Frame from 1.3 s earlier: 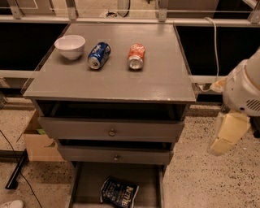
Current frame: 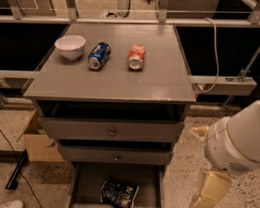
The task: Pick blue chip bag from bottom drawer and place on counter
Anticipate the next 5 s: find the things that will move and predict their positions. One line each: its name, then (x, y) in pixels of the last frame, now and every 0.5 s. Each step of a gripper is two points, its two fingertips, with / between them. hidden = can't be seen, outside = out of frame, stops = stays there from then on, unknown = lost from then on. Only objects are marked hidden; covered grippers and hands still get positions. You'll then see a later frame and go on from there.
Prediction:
robot gripper: (194, 206)/(191, 130) (184, 206)/(181, 140) (175, 206)/(171, 150) (168, 206)/(163, 157) (158, 206)/(157, 159) (149, 206)/(151, 160) (149, 206)/(150, 162) (140, 206)/(142, 171) (137, 206)/(140, 174) (137, 206)/(140, 176) (135, 206)/(139, 177)

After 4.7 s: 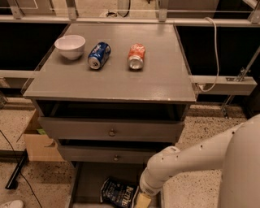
robot gripper: (137, 206)/(141, 176) (134, 206)/(139, 177) (132, 206)/(137, 179) (130, 206)/(136, 180) (128, 206)/(134, 180) (126, 206)/(133, 179) (123, 206)/(129, 182) (122, 206)/(129, 183) (117, 206)/(125, 182) (115, 206)/(123, 182) (114, 206)/(122, 182)

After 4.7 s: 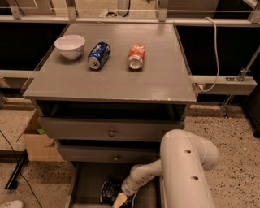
blue chip bag: (119, 193) (119, 193) (118, 193) (118, 192) (118, 191) (117, 192) (116, 193) (118, 191) (122, 183) (122, 183) (128, 184)
robot gripper: (114, 206)/(123, 182) (113, 206)/(122, 183) (113, 206)/(121, 183) (115, 204)/(121, 186) (119, 199)/(121, 192) (119, 199)/(121, 193) (119, 199)/(121, 194) (122, 195)/(123, 191) (127, 188)/(128, 184) (127, 188)/(129, 184) (133, 190)/(135, 186)

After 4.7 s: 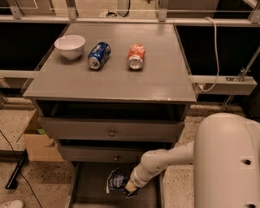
blue chip bag: (123, 184) (131, 185) (136, 183) (141, 181) (145, 178) (151, 171) (154, 165) (156, 148) (157, 138) (159, 137) (169, 143)
robot gripper: (127, 189)/(129, 185) (136, 191)/(138, 186) (142, 190)/(144, 185) (146, 188)/(148, 183) (151, 186)/(153, 181) (158, 180)/(160, 175) (161, 175)/(163, 169) (163, 158)/(165, 153) (164, 148)/(166, 142) (166, 147)/(168, 142) (176, 155)/(178, 148)

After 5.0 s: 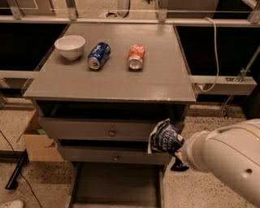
blue chip bag: (169, 143) (167, 134) (162, 115) (159, 99) (155, 85) (152, 71) (155, 72) (160, 74) (160, 74) (161, 74) (163, 77)
robot gripper: (176, 155)/(178, 148) (175, 146)/(177, 140) (170, 126)/(172, 120) (167, 109)/(169, 102) (162, 94)/(164, 87) (158, 78)/(160, 72) (160, 78)/(162, 73) (164, 77)/(167, 72) (164, 77)/(167, 72) (162, 80)/(167, 70) (157, 88)/(169, 63)

